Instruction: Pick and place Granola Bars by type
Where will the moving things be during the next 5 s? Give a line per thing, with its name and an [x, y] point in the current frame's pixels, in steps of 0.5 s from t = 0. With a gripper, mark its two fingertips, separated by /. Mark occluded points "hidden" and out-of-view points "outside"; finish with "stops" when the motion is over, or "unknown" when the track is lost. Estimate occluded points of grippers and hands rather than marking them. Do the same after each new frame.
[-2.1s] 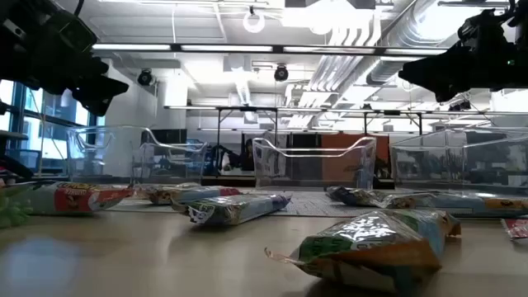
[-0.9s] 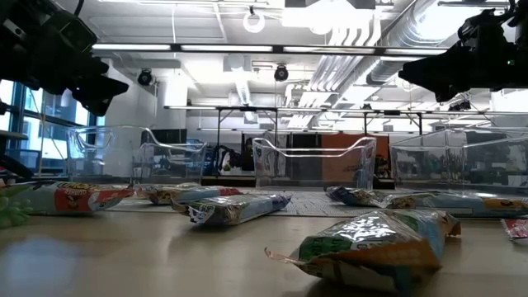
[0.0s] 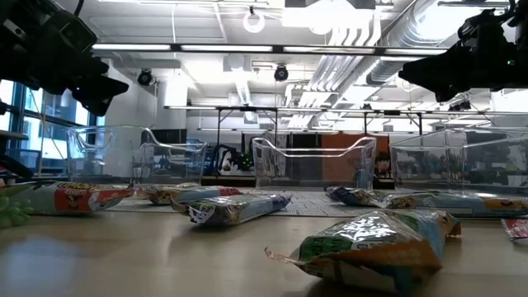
robot's left gripper: [124, 88]/[104, 71] [124, 88]/[104, 71] [124, 88]/[104, 71] [124, 88]/[104, 71] [124, 88]/[104, 71] [129, 91]/[113, 75] [136, 101]/[128, 86] [152, 47]/[149, 32] [179, 36]/[183, 30] [179, 42]/[185, 38] [177, 46]/[182, 43]
robot's right gripper: [402, 69]/[400, 73] [402, 68]/[400, 73] [402, 68]/[400, 73] [402, 69]/[400, 73] [402, 69]/[400, 73] [403, 66]/[400, 74] [402, 64]/[400, 74] outside [360, 33]/[355, 42] [351, 75]/[343, 83] [382, 125]/[369, 130]

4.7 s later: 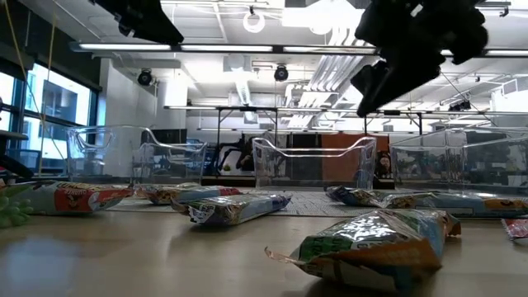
blue granola bar: [384, 198] [384, 198] [384, 198] [383, 196] [382, 184] [388, 145] [420, 146] [452, 147] [434, 186] stops
robot's left gripper: [178, 44]/[183, 41] [177, 46]/[182, 43] [177, 46]/[182, 42] [177, 46]/[183, 42] [175, 49]/[180, 47] stops
robot's right gripper: [371, 109]/[360, 114] [378, 136]/[367, 139] [390, 163]/[377, 166] [401, 205]/[388, 201] [396, 201]/[391, 200] [373, 114]/[372, 114] [419, 98]/[420, 98] [442, 151]/[444, 151] [429, 156]/[434, 154] [368, 101]/[368, 103] [335, 101]/[328, 101]

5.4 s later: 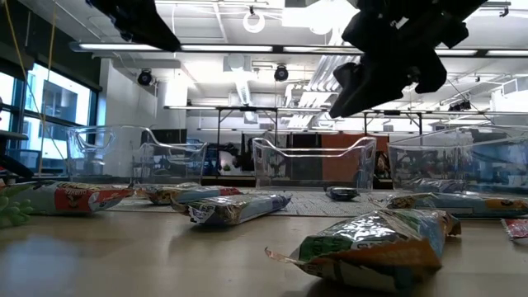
blue granola bar: [342, 193] [342, 193] [342, 193] [344, 191] [332, 193] [333, 193] [323, 185] [368, 155] [413, 125] [443, 124] [445, 169]
robot's right gripper: [339, 116]/[331, 116] [348, 125]/[338, 124] [351, 172]/[326, 164] [356, 198]/[326, 184] [347, 199]/[319, 186] [344, 198]/[325, 190] [325, 186]/[320, 183] [321, 128]/[319, 126] [397, 84]/[397, 82] [425, 136]/[429, 135] [432, 162]/[439, 160]

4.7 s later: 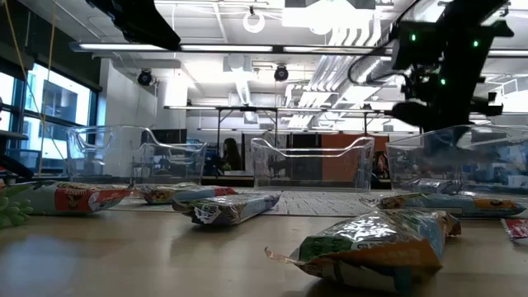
blue granola bar: [447, 141] [443, 187] stops
blue and purple granola bar: [232, 208] [232, 208] [232, 208] [232, 208] [232, 208] [232, 208] [232, 208] [232, 208] [232, 207] [257, 155] [352, 81]
robot's left gripper: [178, 49]/[180, 43] [178, 49]/[180, 43] [176, 51]/[179, 44] [176, 53]/[178, 46] [176, 53]/[178, 46] [176, 53]/[178, 46] [171, 58]/[172, 50] stops
robot's right gripper: [432, 155]/[437, 154] [419, 149]/[425, 146] [341, 70]/[339, 73] [296, 36]/[287, 40] [267, 67]/[247, 74] [230, 112]/[197, 111] [237, 168]/[197, 158] [250, 220]/[207, 206] [255, 226]/[226, 219] [236, 166]/[229, 164] [357, 78]/[355, 78]

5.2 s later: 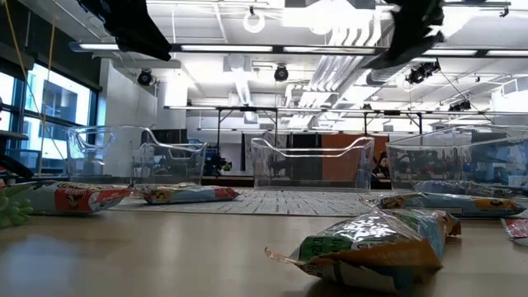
blue and purple granola bar: [404, 54] [441, 66] [472, 111] [482, 138] [465, 139] [463, 168] [466, 187] stops
robot's right gripper: [392, 61]/[394, 61] [414, 64]/[419, 64] [452, 123]/[458, 121] [473, 157]/[480, 154] [454, 151]/[460, 148] [449, 151]/[455, 148] [449, 146]/[459, 139] [383, 80]/[389, 85] [362, 73]/[355, 82] [392, 140]/[380, 146] [430, 174]/[404, 173]

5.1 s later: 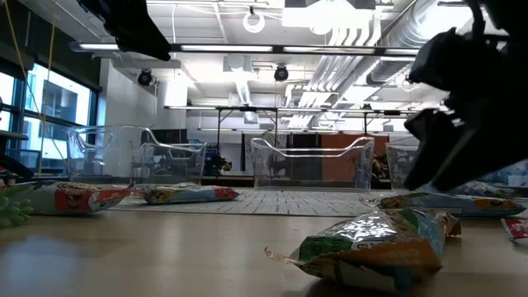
blue and yellow granola bar: [448, 205] [444, 205] [451, 205] [451, 205] [448, 205] [435, 172] [420, 111] [384, 112] [341, 127] [317, 158] [304, 183]
robot's right gripper: [430, 190]/[406, 187] [430, 220]/[409, 213] [404, 161]/[396, 164] [422, 181]/[403, 183] [437, 236]/[412, 227] [416, 200]/[410, 199] [395, 98]/[395, 98] [388, 102]/[390, 102] [337, 124]/[340, 124] [317, 154]/[319, 153] [287, 112]/[292, 109]

